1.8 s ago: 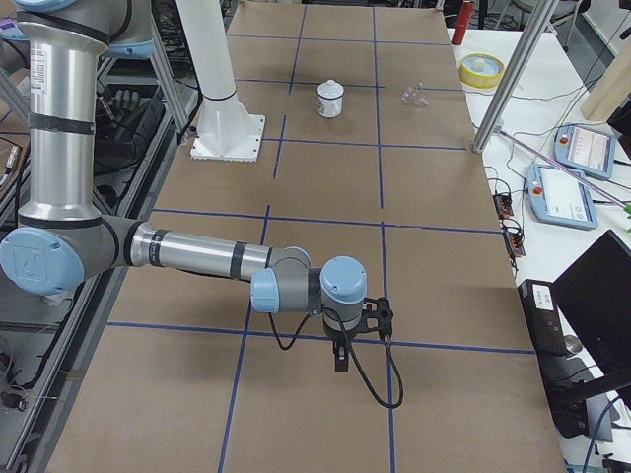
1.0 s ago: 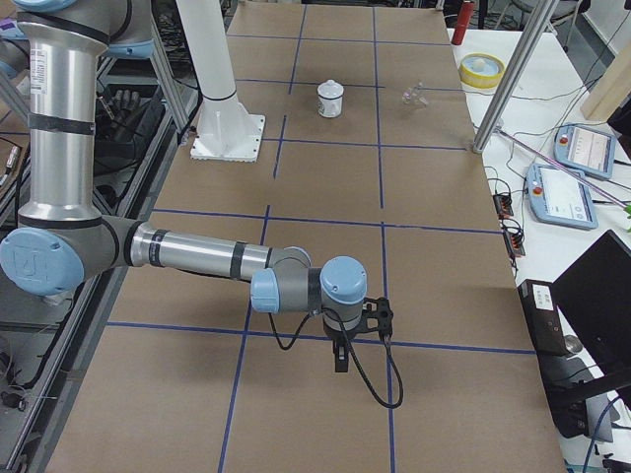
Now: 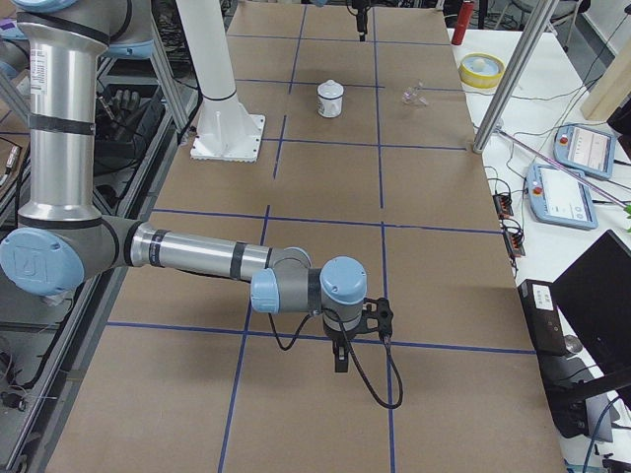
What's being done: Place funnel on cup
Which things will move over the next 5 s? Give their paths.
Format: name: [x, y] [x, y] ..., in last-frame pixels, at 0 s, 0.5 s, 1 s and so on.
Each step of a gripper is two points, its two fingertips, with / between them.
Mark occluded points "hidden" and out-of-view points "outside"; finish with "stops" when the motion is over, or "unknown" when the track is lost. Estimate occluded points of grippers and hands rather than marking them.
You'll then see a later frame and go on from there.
white lid with knob: [330, 88] [330, 88] [330, 88] [330, 88] [330, 88] [331, 87] [332, 79] [333, 56] [331, 67] [329, 79] [327, 87]
robot's left gripper: [365, 39]/[362, 45] [345, 67]/[346, 76] [333, 79]/[335, 90] [331, 82]/[332, 92] [331, 85]/[332, 92] [330, 86]/[331, 91] [332, 75]/[333, 79] [333, 51]/[333, 55] [333, 65]/[332, 69] [329, 81]/[328, 85] [327, 84]/[327, 88]

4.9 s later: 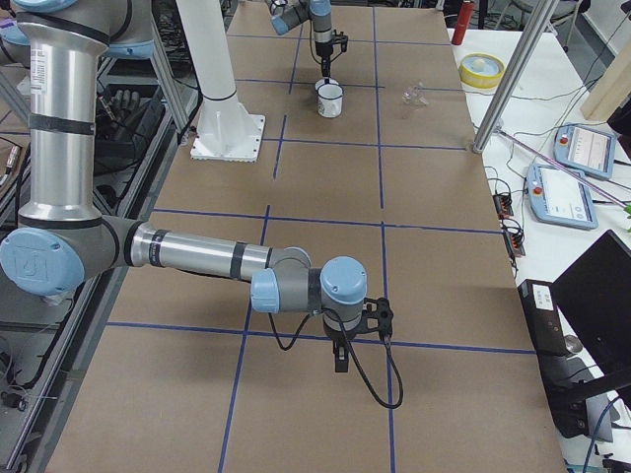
robot's left gripper: [328, 84]/[327, 88] [327, 84]/[327, 88] [329, 78]/[328, 87] [350, 62]/[353, 69] [377, 73]/[388, 71] [398, 88]/[412, 83] [403, 95]/[418, 90] [410, 95]/[418, 92] [413, 94]/[418, 92] stops

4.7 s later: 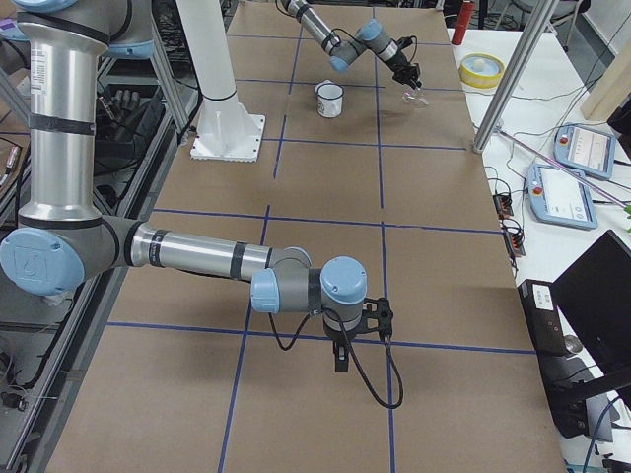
clear funnel: [414, 96] [415, 95] [415, 95] [400, 84] [381, 69] [362, 55] [341, 62] [331, 72] [329, 84] [327, 87] [327, 90]
robot's left gripper: [414, 93]/[419, 91] [415, 92]/[420, 90] [417, 91]/[418, 90] [421, 81]/[422, 80] [407, 64]/[407, 63] [367, 55]/[368, 55] [339, 64]/[340, 65] [340, 81]/[340, 82] [334, 95]/[334, 95] [331, 98]/[331, 99] [330, 100]/[330, 101]

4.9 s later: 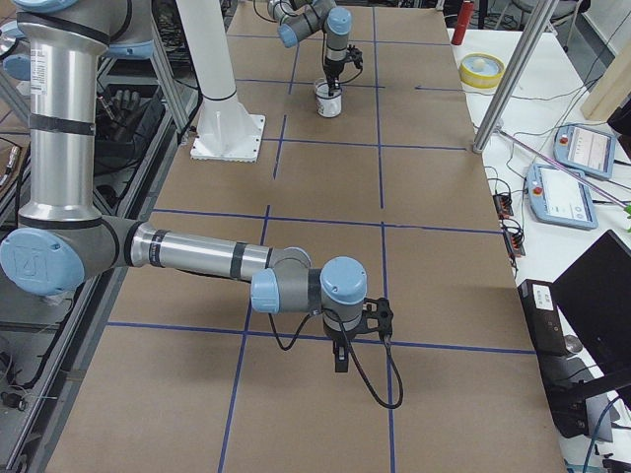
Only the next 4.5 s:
robot's left gripper: [330, 99]/[330, 100] [329, 99]/[331, 103] [340, 79]/[343, 90] [361, 44]/[356, 53] [361, 7]/[354, 16] [347, 0]/[341, 8] outside/[340, 3] outside/[343, 1] stops

